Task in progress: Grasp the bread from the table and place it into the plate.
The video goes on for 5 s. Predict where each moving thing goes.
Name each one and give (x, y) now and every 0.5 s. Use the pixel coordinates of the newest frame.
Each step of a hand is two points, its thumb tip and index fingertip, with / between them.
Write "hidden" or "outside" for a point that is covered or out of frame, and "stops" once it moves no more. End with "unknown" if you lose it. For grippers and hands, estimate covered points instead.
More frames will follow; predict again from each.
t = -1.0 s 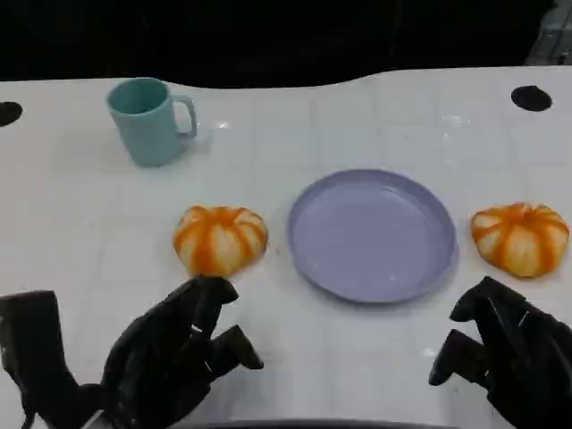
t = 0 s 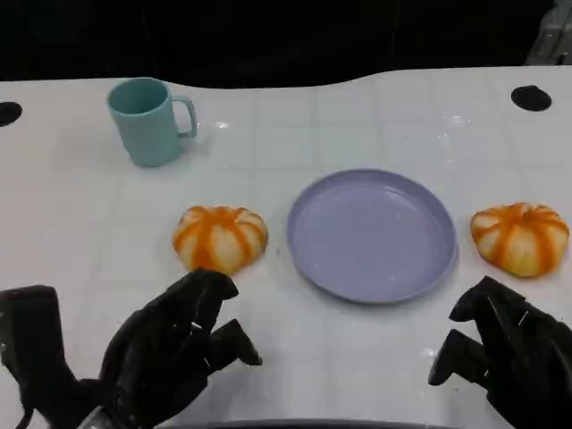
orange striped bread bun: (221, 241) (221, 241) (221, 241) (221, 241) (221, 241) (222, 241) (224, 236) (231, 224) (294, 193) (357, 162) (373, 181)
hand on the left: (257, 361)/(234, 291) (257, 291)/(266, 244) (225, 281)/(254, 204) (202, 280)/(245, 200) (200, 272)/(243, 202) (201, 265)/(243, 205) (205, 258)/(250, 211) (214, 247)/(254, 206) (275, 219)/(314, 177) (336, 191)/(373, 149) (353, 204)/(395, 162)
hand on the right: (433, 381)/(454, 316) (429, 369)/(451, 306) (429, 368)/(451, 304) (431, 371)/(452, 307) (432, 380)/(453, 316) (433, 388)/(455, 324) (436, 392)/(458, 327) (439, 390)/(461, 326) (436, 388)/(457, 324) (432, 386)/(453, 321) (431, 386)/(453, 321)

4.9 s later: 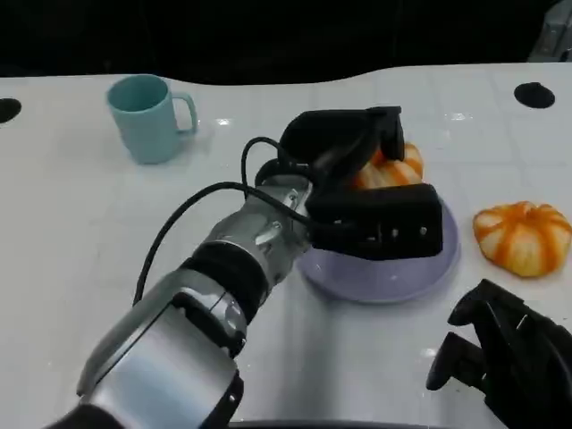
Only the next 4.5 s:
orange striped bread bun: (376, 174) (360, 207) (349, 247) (354, 250) stops
hand on the left: (356, 199)/(396, 156) (341, 223)/(390, 182) (348, 221)/(390, 174) (354, 197)/(383, 141) (336, 186)/(333, 128) (300, 248)/(273, 186) (270, 325)/(235, 259) (259, 346)/(224, 281) (260, 353)/(227, 286) (257, 349)/(225, 282)
hand on the right: (431, 386)/(452, 321) (433, 387)/(454, 323) (433, 386)/(454, 322) (433, 385)/(453, 321) (432, 386)/(453, 321) (432, 385)/(453, 320) (432, 385)/(453, 320) (439, 383)/(460, 317) (443, 383)/(463, 319) (442, 379)/(462, 315)

